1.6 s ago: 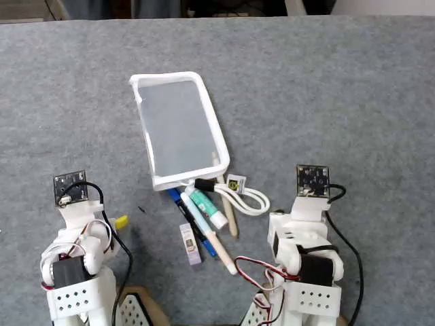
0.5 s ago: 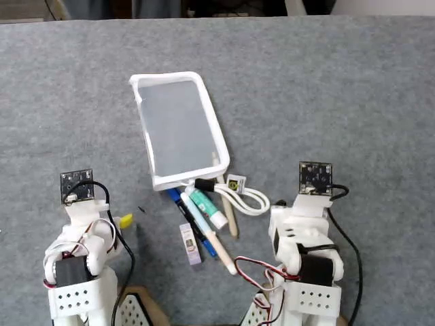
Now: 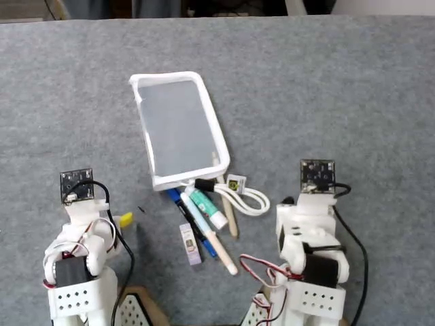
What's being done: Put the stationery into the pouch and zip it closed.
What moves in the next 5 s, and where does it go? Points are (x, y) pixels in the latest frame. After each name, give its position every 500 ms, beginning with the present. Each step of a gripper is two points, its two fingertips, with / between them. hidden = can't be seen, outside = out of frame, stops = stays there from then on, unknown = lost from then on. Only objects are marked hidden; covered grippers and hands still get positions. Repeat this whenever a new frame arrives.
white mesh zipper pouch: (179, 130) (179, 130) (179, 130) (179, 130) (179, 130) (178, 125) (177, 119) (178, 114) (180, 115) (181, 118) (183, 121)
left gripper: (132, 215)/(92, 225) (133, 225)/(93, 234) (133, 234)/(93, 244) (134, 240)/(94, 250) (134, 240)/(94, 250) (134, 240)/(94, 250) (134, 239)/(94, 249) (134, 238)/(94, 248) (133, 234)/(93, 245) (131, 230)/(91, 242) (129, 226)/(90, 239)
right gripper: (285, 199)/(292, 198) (257, 192)/(267, 189) (228, 186)/(242, 179) (206, 184)/(222, 174) (202, 186)/(217, 176) (201, 180)/(214, 172) (204, 172)/(213, 166) (208, 166)/(215, 161) (207, 168)/(214, 163) (204, 176)/(212, 171) (201, 184)/(210, 178)

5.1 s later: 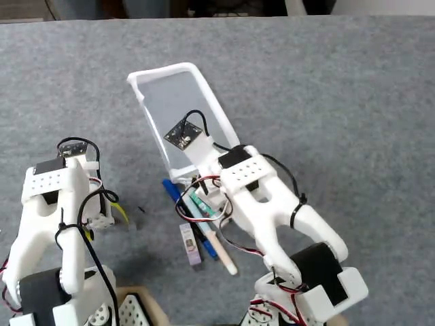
white mesh zipper pouch: (184, 122) (184, 122) (184, 122) (186, 120) (188, 118) (186, 121) (181, 129) (178, 134) stops
left gripper: (129, 225)/(90, 238) (129, 223)/(89, 237) (129, 222)/(89, 235) (128, 216)/(86, 228) (126, 209)/(83, 219) (124, 198)/(73, 210) (123, 186)/(59, 202) (130, 173)/(60, 190) (150, 159)/(84, 171) (160, 152)/(100, 159) (153, 152)/(105, 158)
right gripper: (200, 186)/(210, 179) (204, 183)/(213, 176) (208, 179)/(217, 173) (205, 174)/(212, 168) (199, 169)/(206, 163) (191, 165)/(197, 158) (181, 162)/(188, 154) (175, 160)/(182, 151) (175, 160)/(182, 151) (175, 160)/(182, 151) (180, 158)/(186, 149)

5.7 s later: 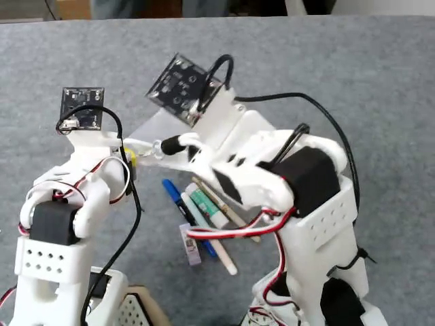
white mesh zipper pouch: (175, 139) (173, 138) (173, 138) (173, 139) (173, 140) (175, 135) (176, 135) (176, 140) (177, 141) (168, 136) (166, 133)
left gripper: (135, 156)/(114, 158) (130, 155)/(112, 157) (127, 156)/(110, 157) (126, 157)/(110, 159) (126, 151)/(113, 153) (127, 140)/(117, 143) (129, 137)/(121, 139) (133, 137)/(124, 140) (134, 138)/(126, 140) (127, 134)/(118, 137) (127, 132)/(118, 135)
right gripper: (191, 151)/(198, 143) (220, 157)/(227, 148) (246, 163)/(253, 154) (255, 167)/(262, 157) (233, 191)/(255, 152) (219, 222)/(254, 162) (218, 220)/(253, 162) (215, 199)/(248, 147) (202, 169)/(234, 121) (190, 165)/(220, 121) (186, 180)/(217, 131)

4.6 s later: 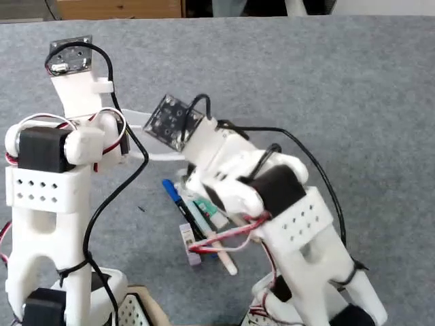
white mesh zipper pouch: (166, 135) (167, 132) (164, 130) (162, 131) (175, 133) (177, 133) (174, 131) (179, 132) (185, 131) (190, 131) (193, 132)
left gripper: (125, 133)/(116, 136) (127, 132)/(118, 134) (128, 132)/(119, 135) (126, 133)/(117, 136) (137, 131)/(128, 133) (139, 129)/(131, 132) (135, 128)/(127, 131) (138, 126)/(129, 129) (144, 120)/(125, 127) (156, 114)/(131, 123) (161, 108)/(136, 119)
right gripper: (188, 165)/(217, 122) (186, 183)/(217, 134) (185, 163)/(207, 114) (181, 156)/(190, 130) (194, 173)/(222, 121) (194, 172)/(222, 117) (188, 161)/(202, 131) (194, 154)/(201, 141) (199, 151)/(206, 141) (202, 151)/(208, 142) (203, 158)/(209, 148)

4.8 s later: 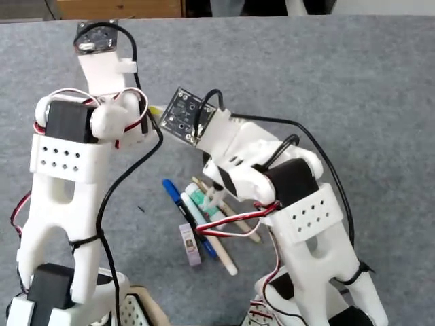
white mesh zipper pouch: (192, 131) (193, 134) (197, 137) (201, 140) (203, 141) (200, 141) (197, 140) (178, 134) (149, 132) (136, 144) (124, 157)
left gripper: (162, 110)/(137, 120) (161, 106)/(136, 116) (166, 110)/(147, 118) (170, 118)/(159, 122) (172, 122)/(163, 124) (167, 125)/(158, 127) (161, 127)/(152, 129) (139, 129)/(130, 131) (107, 135)/(98, 138) (96, 151)/(86, 155) (86, 167)/(75, 171)
right gripper: (204, 153)/(210, 144) (202, 164)/(209, 154) (202, 169)/(208, 159) (203, 170)/(209, 161) (203, 170)/(209, 161) (202, 172)/(208, 161) (199, 172)/(216, 137) (202, 156)/(253, 86) (218, 134)/(300, 72) (239, 139)/(322, 93) (259, 143)/(344, 115)

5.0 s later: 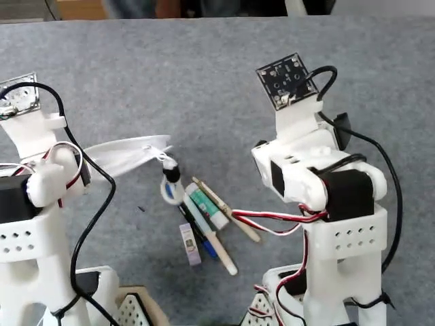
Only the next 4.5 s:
white mesh zipper pouch: (124, 157) (124, 158) (125, 161) (125, 165) (117, 166) (104, 163) (102, 163) (102, 163) (102, 163) (109, 164)
beige pen: (226, 209) (226, 209) (226, 209) (226, 209) (226, 209) (226, 209) (223, 207) (222, 202) (225, 197) (235, 166)
green glue stick: (207, 206) (207, 206) (207, 206) (207, 206) (207, 206) (204, 207) (200, 209) stops
left gripper: (86, 167)/(75, 171) (86, 169)/(75, 173) (87, 172)/(77, 176) (88, 174)/(78, 178) (77, 173)/(67, 178) (59, 173)/(50, 179) (58, 173)/(49, 179) (58, 173)/(49, 179) (58, 173)/(49, 179) (69, 173)/(60, 178)
right gripper: (259, 143)/(344, 115) (261, 153)/(341, 122) (262, 162)/(336, 133) (251, 172)/(315, 148) (208, 186)/(246, 166) (197, 196)/(225, 180) (194, 196)/(217, 180) (199, 191)/(214, 180) (207, 180)/(214, 173) (210, 148)/(219, 141)

